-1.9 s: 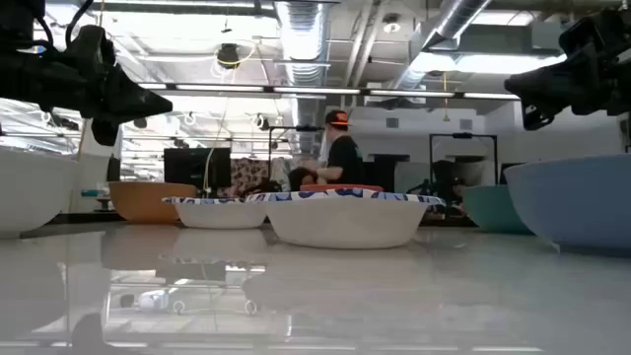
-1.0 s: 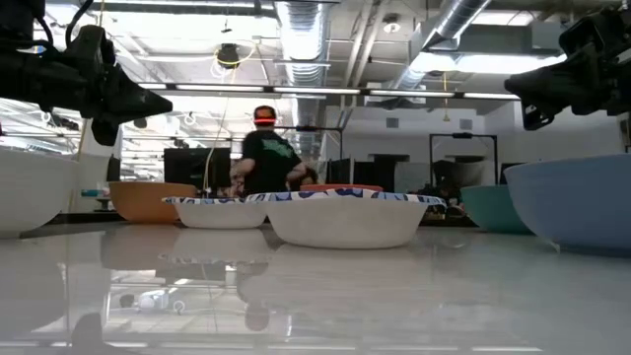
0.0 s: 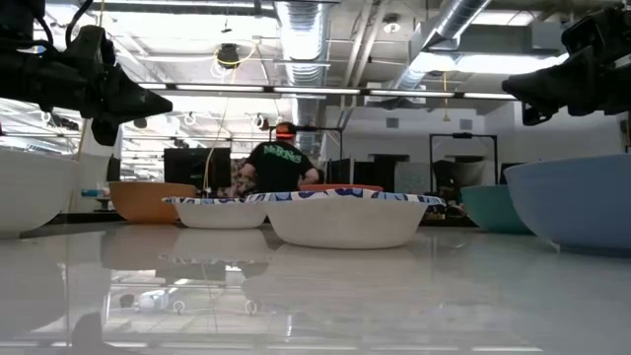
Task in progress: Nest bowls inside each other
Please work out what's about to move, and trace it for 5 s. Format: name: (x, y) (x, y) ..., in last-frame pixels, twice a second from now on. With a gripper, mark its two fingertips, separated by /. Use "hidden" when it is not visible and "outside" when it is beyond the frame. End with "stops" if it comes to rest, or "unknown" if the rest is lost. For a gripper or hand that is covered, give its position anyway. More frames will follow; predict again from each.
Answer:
blue-patterned paper bowl: (222, 213) (222, 213) (222, 213) (222, 213) (222, 213) (222, 213) (222, 213) (222, 213) (222, 206) (244, 173) (339, 102)
robot's left gripper: (169, 105)/(169, 105) (169, 105)/(169, 105) (169, 105)/(169, 105) (163, 25)/(159, 14) (160, 107)/(158, 101) (167, 97)/(162, 88) (170, 36)/(167, 24) (157, 40)/(153, 29) (153, 45)/(150, 34) stops
robot's right gripper: (509, 84)/(502, 88) (508, 80)/(501, 86) (504, 61)/(498, 68) (508, 15)/(502, 22) (486, 19)/(482, 27) (388, 23)/(387, 34) (253, 70)/(261, 71) (199, 184)/(206, 169) (206, 214)/(210, 197) (196, 149)/(197, 148) (320, 76)/(320, 75)

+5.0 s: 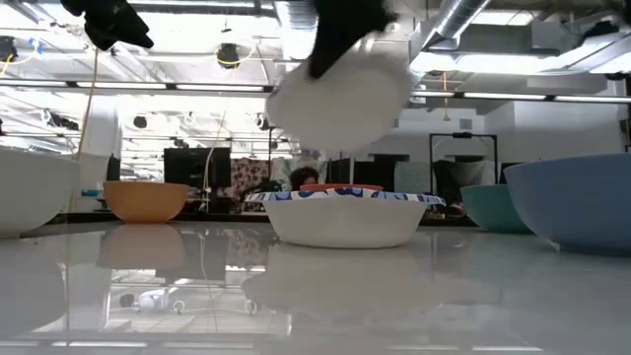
blue-patterned paper bowl: (339, 102) (363, 120) (354, 153) (348, 180) (346, 192) (346, 201) (345, 208) stops
robot's left gripper: (153, 45)/(150, 34) (160, 37)/(157, 24) (160, 37)/(156, 24) (156, 31)/(150, 17) (114, 12)/outside outside outside outside outside outside outside
robot's right gripper: (320, 76)/(320, 75) (353, 75)/(353, 75) (329, 127)/(329, 126) (323, 164)/(325, 154) (284, 109)/(290, 96) outside outside outside outside outside outside

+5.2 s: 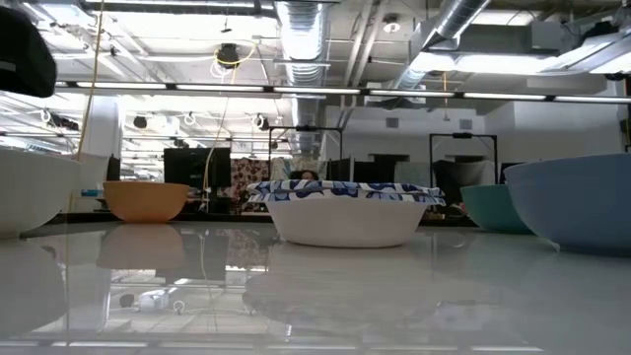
robot's left gripper: outside outside (2, 75)/(2, 75) outside outside outside outside outside outside outside outside

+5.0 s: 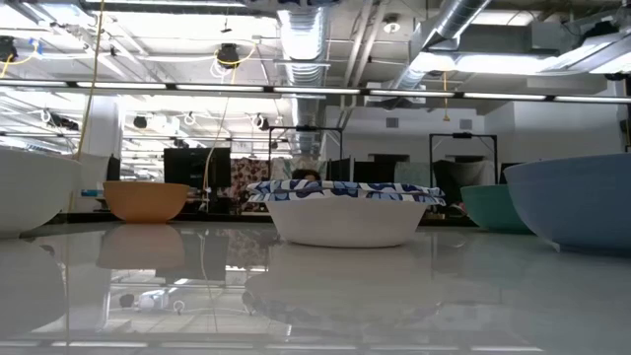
blue-patterned paper bowl: (293, 0) (353, 15) (368, 25) (342, 51) (355, 108) (344, 170) (345, 187) (348, 191) (352, 196) stops
robot's left gripper: outside outside outside outside outside outside outside outside (175, 23)/(172, 12) (171, 45)/(171, 38) (165, 74)/(168, 72)
robot's right gripper: outside outside (403, 23)/(403, 23) (371, 71)/(372, 71) (379, 115)/(379, 115) (369, 171)/(369, 172) (370, 175)/(374, 182) (381, 175)/(388, 191) (388, 179)/(398, 197) (383, 146)/(392, 165) (397, 144)/(406, 155)

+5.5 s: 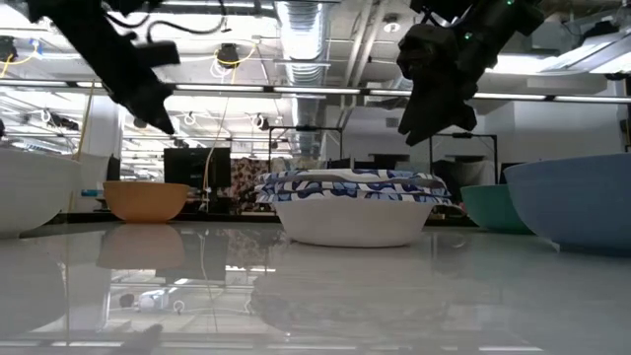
orange bowl: (146, 201) (146, 201) (146, 201) (165, 179) (188, 143) (227, 82) (266, 83) (279, 81) (281, 78) (284, 85) (288, 94)
robot's left gripper: (169, 127)/(174, 131) (162, 169)/(165, 173) (165, 199)/(167, 202) (168, 204)/(168, 204) (195, 148)/(195, 148) (224, 107)/(224, 107) (258, 119)/(258, 119) (264, 114)/(264, 114) (265, 112)/(265, 112) (267, 111)/(267, 111) (274, 103)/(269, 117)
robot's right gripper: (398, 128)/(405, 140) (401, 124)/(406, 137) (403, 125)/(407, 137) (399, 124)/(405, 136) (376, 114)/(386, 122) (340, 41)/(348, 50) (335, 45)/(347, 48) (299, 56)/(313, 56) (304, 62)/(318, 57) (309, 74)/(311, 74) (307, 79)/(308, 79)

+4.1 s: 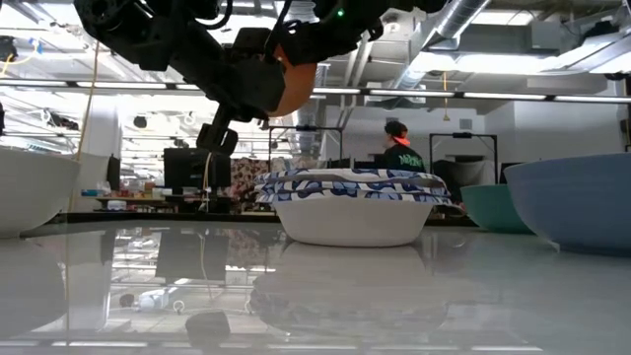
orange bowl: (281, 78) (285, 87) (289, 96) (296, 105) (319, 113) (342, 121) (350, 162) (349, 174) stops
plain white bowl: (8, 191) (8, 191) (8, 191) (8, 191) (8, 191) (8, 191) (8, 191) (8, 191) (8, 191) (8, 191) (21, 189)
robot's left gripper: (266, 110)/(266, 110) (267, 111)/(267, 111) (274, 100)/(269, 119) (284, 33)/(283, 67) outside outside outside outside (115, 50)/(80, 18) (14, 152)/outside outside
robot's right gripper: (302, 64)/(316, 60) (309, 75)/(310, 75) (308, 81)/(308, 81) (326, 101)/(326, 101) (375, 99)/(376, 99) (360, 117)/(361, 118) (358, 184)/(360, 185) (356, 153)/(363, 164) (371, 85)/(376, 100) (375, 70)/(379, 85) (380, 72)/(384, 87)

